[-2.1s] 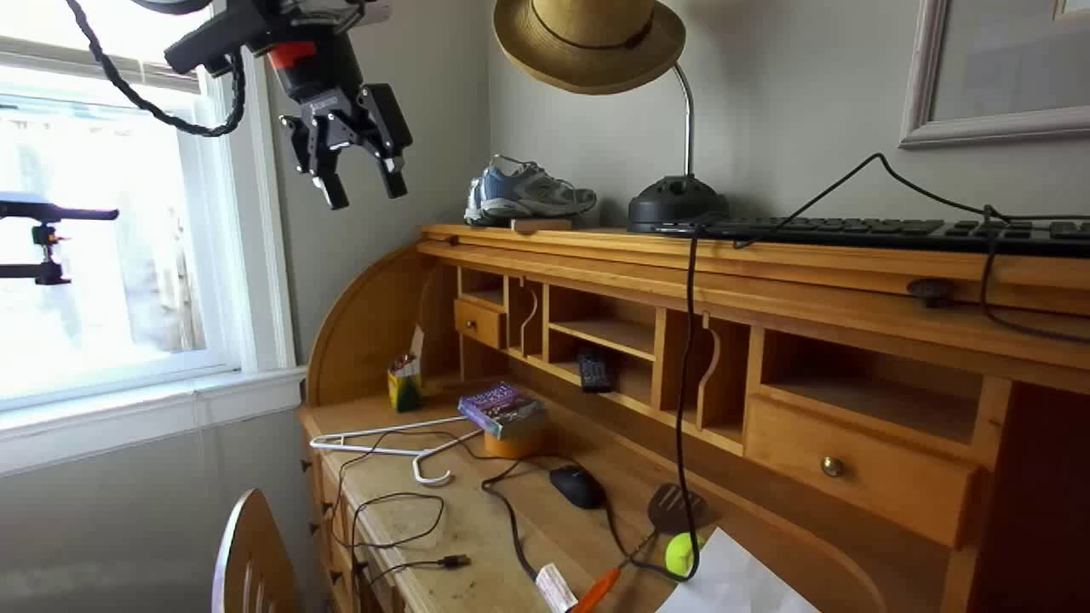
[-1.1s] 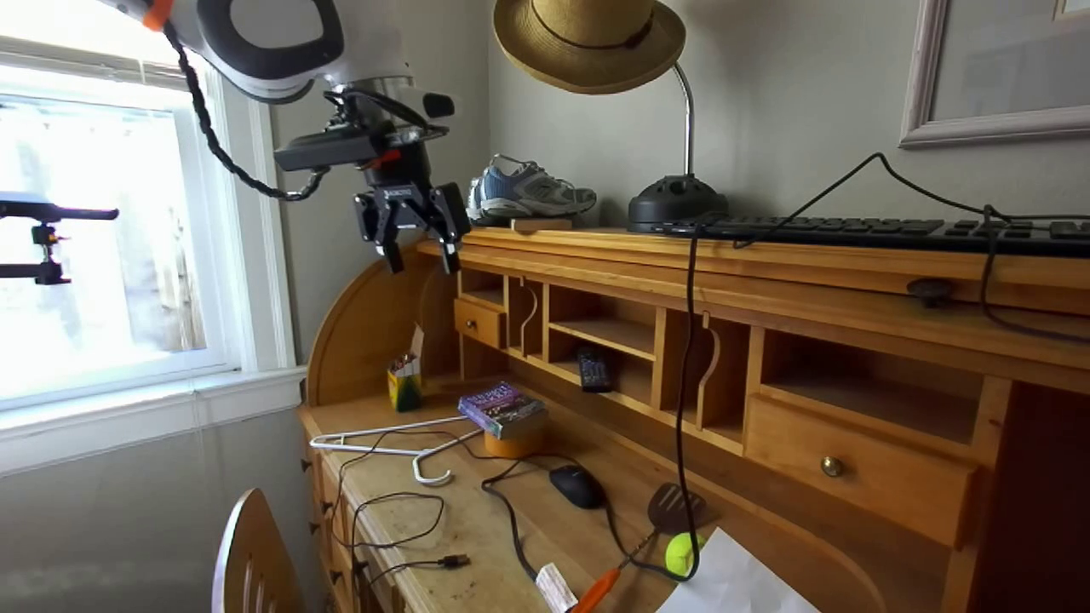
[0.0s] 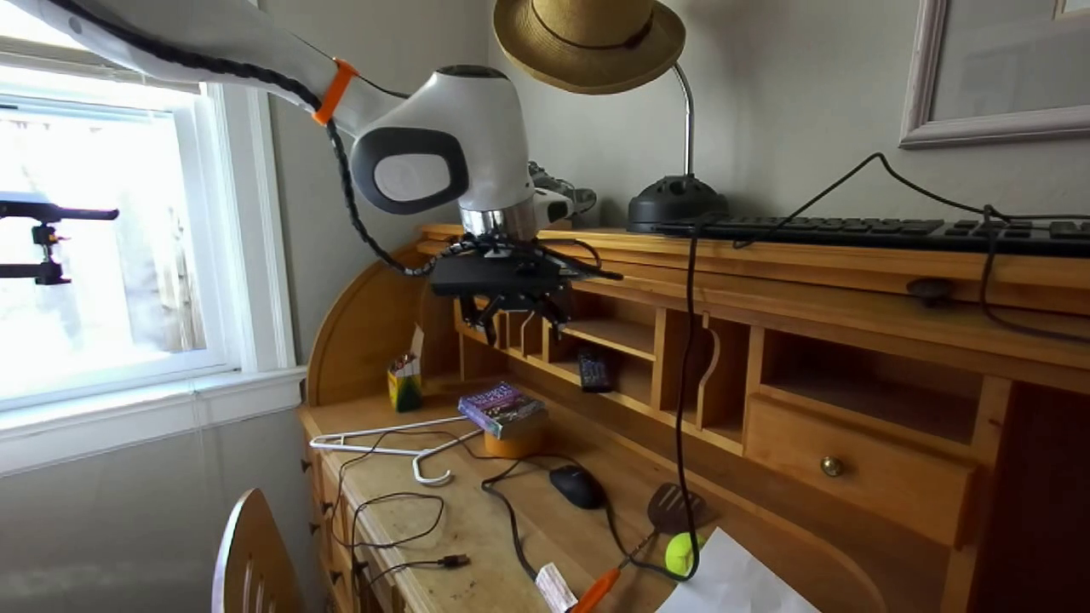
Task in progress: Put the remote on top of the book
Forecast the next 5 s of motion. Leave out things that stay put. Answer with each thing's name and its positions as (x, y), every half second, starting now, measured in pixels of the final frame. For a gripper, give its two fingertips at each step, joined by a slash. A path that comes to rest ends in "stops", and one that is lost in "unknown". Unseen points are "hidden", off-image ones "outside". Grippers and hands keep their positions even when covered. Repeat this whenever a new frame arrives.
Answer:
gripper: (555, 343)/(495, 345) (578, 353)/(519, 352) (573, 362)/(516, 361) (582, 376)/(530, 374) (599, 372)/(549, 366) (607, 377)/(557, 374) (611, 382)/(561, 380) (615, 386)/(565, 385) (610, 382)/(560, 380) (597, 376)/(548, 373) (605, 369)/(555, 366)

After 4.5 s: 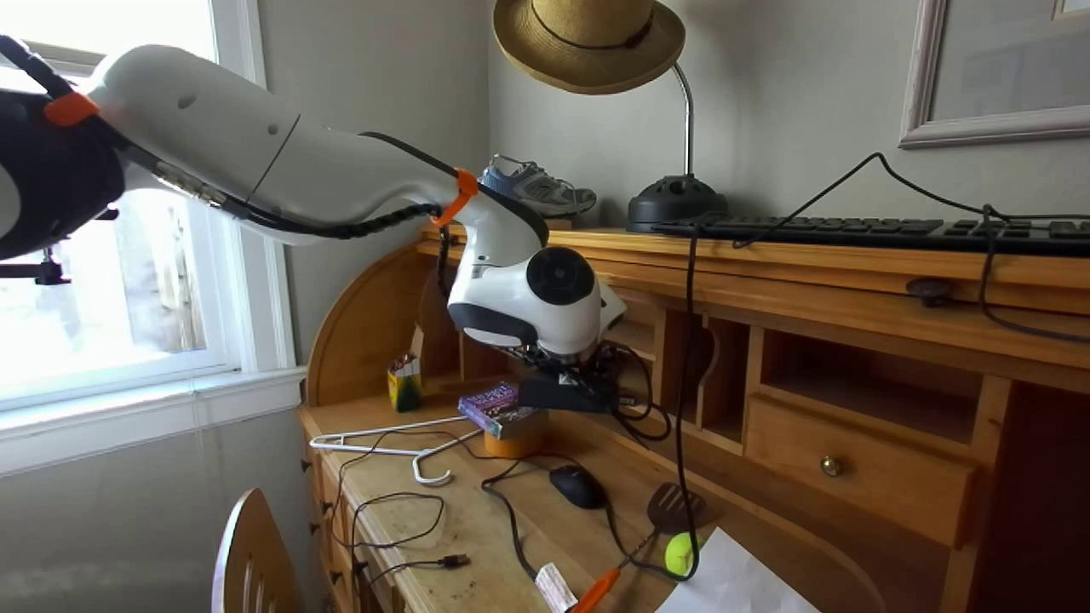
black remote control: hidden hidden hidden hidden hidden hidden hidden hidden hidden (514, 393) (489, 384)
gripper: (597, 376)/(548, 373) (604, 369)/(554, 367) (605, 376)/(555, 375) (610, 379)/(560, 379) (613, 381)/(566, 382) (605, 382)/(576, 383) (607, 381)/(577, 384) (601, 388)/(569, 392) (577, 404)/(545, 410) (540, 413)/(510, 419) (508, 397)/(481, 403)

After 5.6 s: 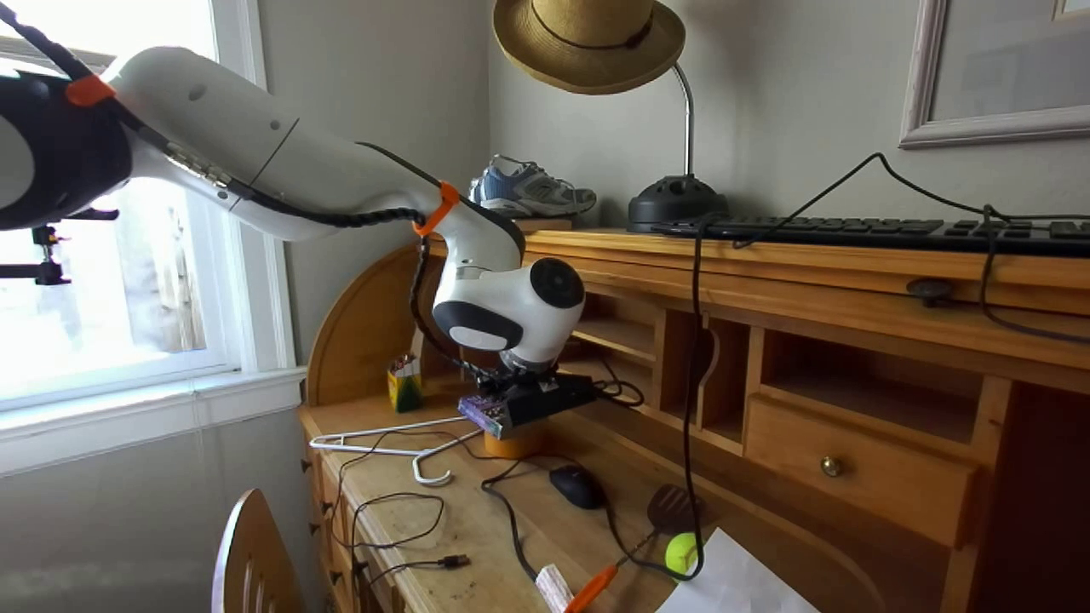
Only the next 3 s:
gripper: (521, 393)/(494, 401) (529, 409)/(502, 418) (525, 408)/(498, 417) (553, 398)/(508, 414) (549, 395)/(495, 403) (501, 371)/(445, 366) (447, 340)/(396, 323)

